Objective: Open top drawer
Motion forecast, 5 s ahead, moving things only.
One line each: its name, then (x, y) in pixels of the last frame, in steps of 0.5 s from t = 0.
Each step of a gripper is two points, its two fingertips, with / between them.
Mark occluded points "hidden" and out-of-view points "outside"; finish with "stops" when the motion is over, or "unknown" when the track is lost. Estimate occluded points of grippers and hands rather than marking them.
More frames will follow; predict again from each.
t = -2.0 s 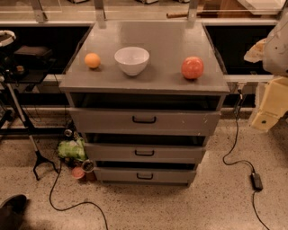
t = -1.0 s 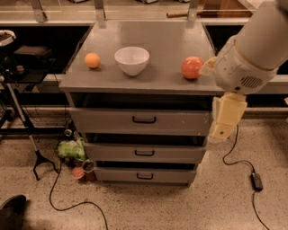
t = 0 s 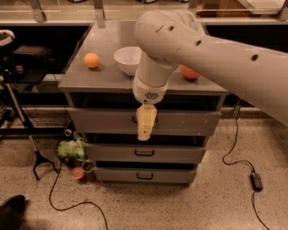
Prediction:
robot gripper with yellow fingers: (140, 87)/(143, 139) (131, 94)/(132, 140) (130, 102)/(131, 145) (133, 106)/(134, 148) (134, 107)/(135, 148) (136, 108)/(137, 149) (139, 110)/(140, 151) (144, 116)/(144, 158) (146, 117)/(144, 161) (145, 118)/(141, 162) (140, 115)/(135, 158)

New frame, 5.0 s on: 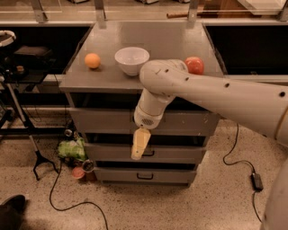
gray drawer with black handle: (144, 119) (144, 119) (144, 119) (144, 119) (144, 119) (144, 120) (144, 123) (144, 123) (144, 125) (144, 127) (144, 129)
robot gripper with yellow fingers: (140, 115)/(135, 158) (139, 116)/(134, 157) (140, 115)/(134, 155) (142, 116)/(135, 155) (142, 119)/(137, 159) (143, 124)/(142, 164) (147, 131)/(148, 171) (147, 132)/(149, 172) (147, 137)/(154, 178) (147, 142)/(158, 184) (147, 147)/(163, 189)

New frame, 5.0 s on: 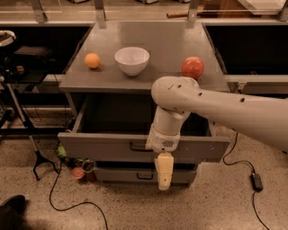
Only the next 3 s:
gray drawer with black handle: (144, 129) (144, 131) (144, 131) (144, 135) (143, 141) (143, 146) (143, 146)
robot gripper with yellow fingers: (147, 147)/(163, 189) (147, 151)/(169, 195) (147, 151)/(171, 197) (146, 159)/(180, 203) (143, 172)/(191, 212) (145, 178)/(203, 216) (157, 165)/(218, 212)

